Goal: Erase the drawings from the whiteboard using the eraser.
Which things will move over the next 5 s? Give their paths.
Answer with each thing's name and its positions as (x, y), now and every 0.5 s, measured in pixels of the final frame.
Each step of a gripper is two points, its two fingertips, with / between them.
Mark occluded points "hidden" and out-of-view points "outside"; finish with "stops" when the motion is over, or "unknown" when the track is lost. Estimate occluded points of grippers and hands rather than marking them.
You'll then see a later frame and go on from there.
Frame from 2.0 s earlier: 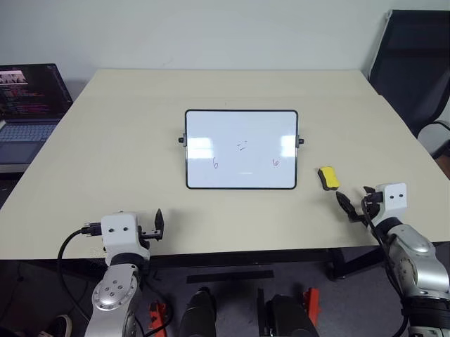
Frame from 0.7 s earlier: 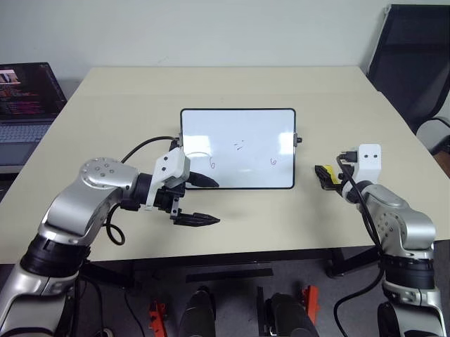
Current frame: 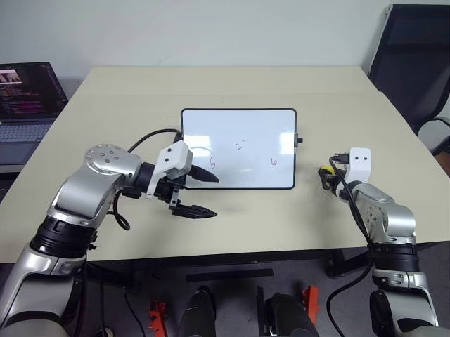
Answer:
yellow and black eraser: (328, 177) (324, 178) (284, 165) (278, 159) (280, 161) (274, 177) (258, 164) (243, 145) (245, 142) (248, 145) (248, 150)
left gripper: (219, 181)/(217, 214) (204, 159)/(212, 189) (199, 156)/(210, 182) (196, 153)/(206, 179) (188, 149)/(200, 174) (186, 150)/(198, 174) (171, 150)/(189, 172) (166, 152)/(186, 171) (166, 152)/(186, 170) (168, 153)/(188, 171) (164, 154)/(185, 172)
right gripper: (319, 171)/(335, 168) (313, 171)/(330, 168) (272, 163)/(289, 157) (269, 158)/(284, 151) (271, 160)/(286, 153) (265, 177)/(280, 169) (246, 164)/(261, 155) (231, 145)/(247, 136) (235, 143)/(249, 134) (240, 148)/(253, 137) (240, 152)/(253, 142)

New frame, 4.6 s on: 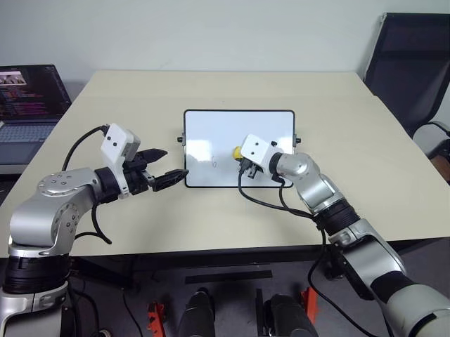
yellow and black eraser: (244, 156) (250, 148) (255, 142) (244, 164) (233, 185) (223, 169) (218, 157) (219, 160) (241, 155) (289, 153) (330, 176)
left gripper: (167, 152)/(188, 171) (163, 155)/(184, 173) (156, 160)/(178, 177) (149, 172)/(171, 189) (145, 179)/(168, 196) (150, 180)/(172, 198) (156, 178)/(177, 196) (158, 176)/(179, 194) (171, 170)/(190, 191) (217, 163)/(228, 190) (270, 163)/(272, 195)
right gripper: (236, 159)/(249, 148) (241, 150)/(254, 140) (245, 143)/(259, 134) (234, 165)/(247, 155) (222, 188)/(235, 176) (214, 171)/(226, 160) (211, 162)/(217, 149) (213, 166)/(214, 151) (232, 158)/(239, 146) (278, 151)/(294, 145) (322, 169)/(339, 166)

